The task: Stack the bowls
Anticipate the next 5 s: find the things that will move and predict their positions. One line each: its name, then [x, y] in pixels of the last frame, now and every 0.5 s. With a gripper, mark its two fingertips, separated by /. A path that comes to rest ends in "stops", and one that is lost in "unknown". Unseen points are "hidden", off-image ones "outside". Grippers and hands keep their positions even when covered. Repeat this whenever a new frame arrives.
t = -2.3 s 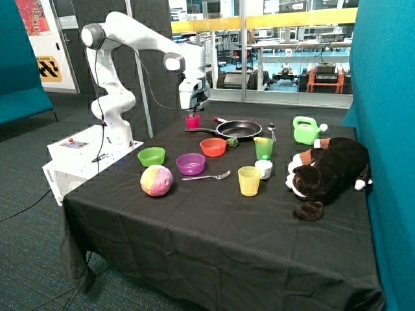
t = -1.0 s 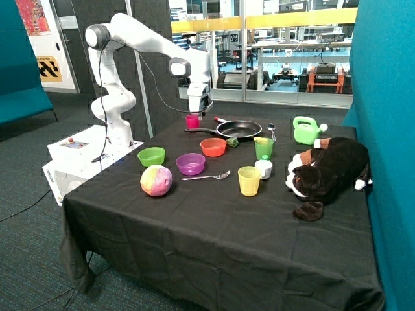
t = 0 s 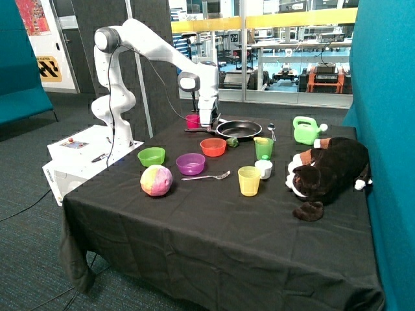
red plastic bowl: [213, 147] [213, 147] [213, 147] [213, 147] [213, 147] [213, 147] [213, 148] [214, 142] [214, 136] [208, 133] [199, 134]
gripper: [210, 131]/[212, 128] [214, 135]/[215, 132] [216, 137]/[217, 135] [215, 140]/[216, 137] [215, 143]/[215, 141] [215, 144]/[215, 143] [215, 144]/[215, 143] [217, 137]/[217, 137] [217, 129]/[217, 129] [212, 126]/[212, 126] [203, 127]/[203, 127]

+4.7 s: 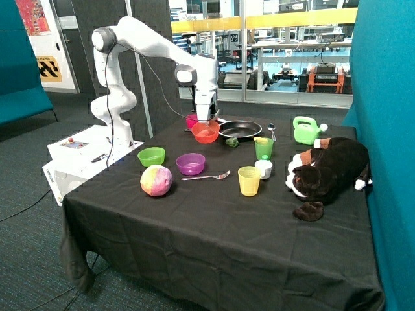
red plastic bowl: [206, 132] [195, 135] [184, 140] [181, 145] [184, 149] [187, 153] [189, 154] [188, 155] stops
gripper: [209, 126]/[209, 126] [199, 129]/[199, 128] [190, 133]/[190, 133] [187, 139]/[187, 139] [188, 143]/[189, 142] [192, 145]/[192, 145] [194, 146]/[194, 146] [192, 148]/[193, 148] stops

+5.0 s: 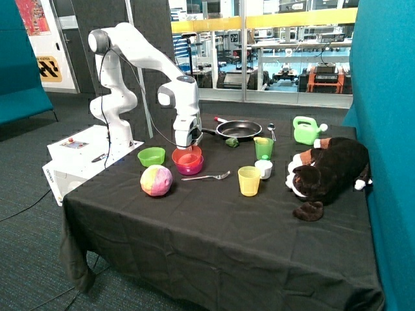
gripper: [191, 150]/[191, 150] [194, 150]/[194, 150] [194, 151]/[195, 150] [193, 149]/[195, 146] [189, 143]/[192, 137] [183, 139]/[187, 133] [178, 137]/[182, 132] [170, 136]/[175, 130] [163, 133]/[169, 128] [158, 131]/[164, 126] [153, 136]/[159, 131]

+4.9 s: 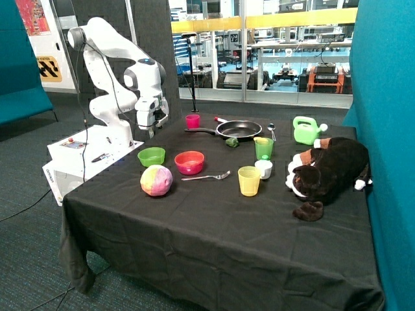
gripper: [154, 135]/[160, 130] [151, 141]/[157, 136] [151, 145]/[158, 140] [151, 148]/[159, 143] [152, 151]/[160, 146] [154, 152]/[163, 147] [155, 155]/[163, 150] [160, 155]/[162, 154] [161, 155]/[162, 154] [162, 153]/[163, 153] [162, 148]/[162, 148]

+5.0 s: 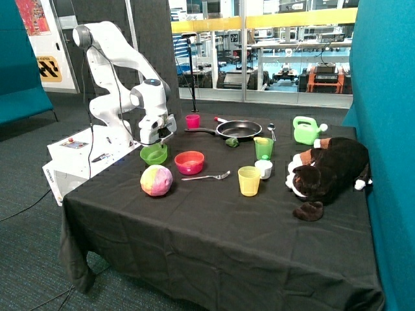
green plastic bowl: [154, 154] [157, 146] [161, 138] [168, 137] [174, 136] [180, 138] [184, 144] [188, 149] [190, 154] [189, 157] [187, 157]
gripper: [162, 148]/[162, 148] [163, 143]/[164, 143] [168, 131]/[169, 130] [175, 126]/[175, 126] [182, 127]/[182, 127] [186, 131]/[187, 131] [190, 137]/[191, 137] [194, 143]/[194, 143] [195, 148]/[195, 147] [194, 150]/[194, 150] [192, 151]/[192, 150]

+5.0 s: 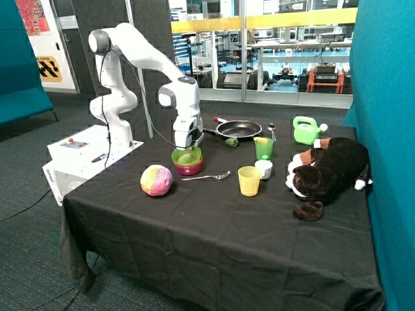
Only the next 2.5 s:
gripper: [192, 151]/[192, 150] [189, 152]/[192, 149] [188, 150]/[192, 146] [184, 147]/[189, 141] [179, 142]/[184, 137] [175, 139]/[179, 135]

